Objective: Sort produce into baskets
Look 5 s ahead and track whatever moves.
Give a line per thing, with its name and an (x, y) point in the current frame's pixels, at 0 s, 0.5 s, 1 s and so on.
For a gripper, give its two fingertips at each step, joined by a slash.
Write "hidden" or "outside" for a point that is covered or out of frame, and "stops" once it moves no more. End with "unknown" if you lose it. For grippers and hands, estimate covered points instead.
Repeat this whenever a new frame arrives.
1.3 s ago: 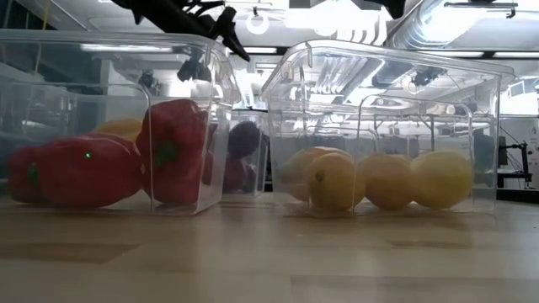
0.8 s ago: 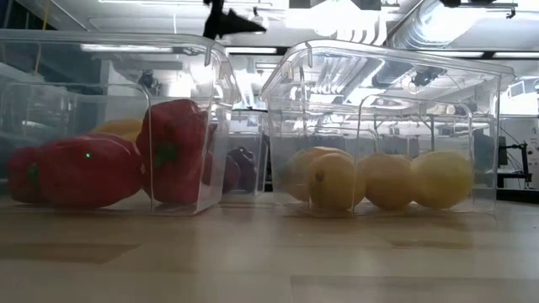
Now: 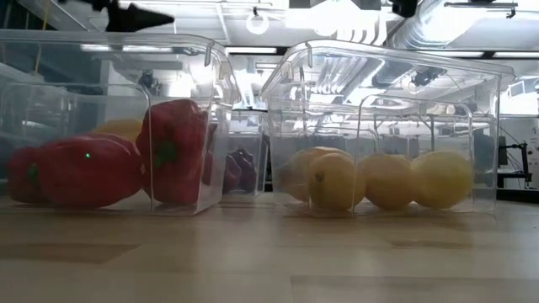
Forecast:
robot's left gripper: (178, 19)/outside (155, 49)/(155, 48) (150, 64)/(150, 63) (150, 65)/(150, 64) (150, 64)/(150, 64) (150, 65)/(150, 64) (150, 65)/(150, 65) (150, 65)/(150, 65) (150, 65)/(150, 65) (150, 65)/(150, 65) (148, 59)/(148, 58)
robot's right gripper: outside outside outside outside (421, 27)/(421, 27) (446, 20)/(446, 20) (437, 88)/(437, 88) (435, 79)/(435, 79) stops

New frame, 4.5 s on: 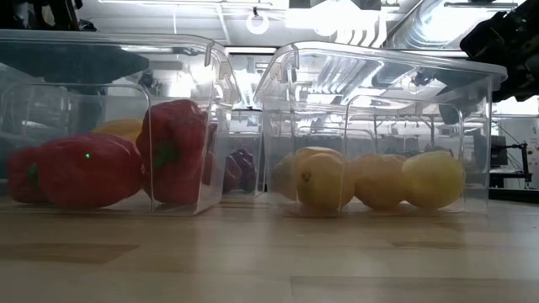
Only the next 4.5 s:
robot's left gripper: (150, 65)/(150, 65) (148, 59)/(148, 58) (141, 54)/(141, 54) (139, 70)/(139, 70) stops

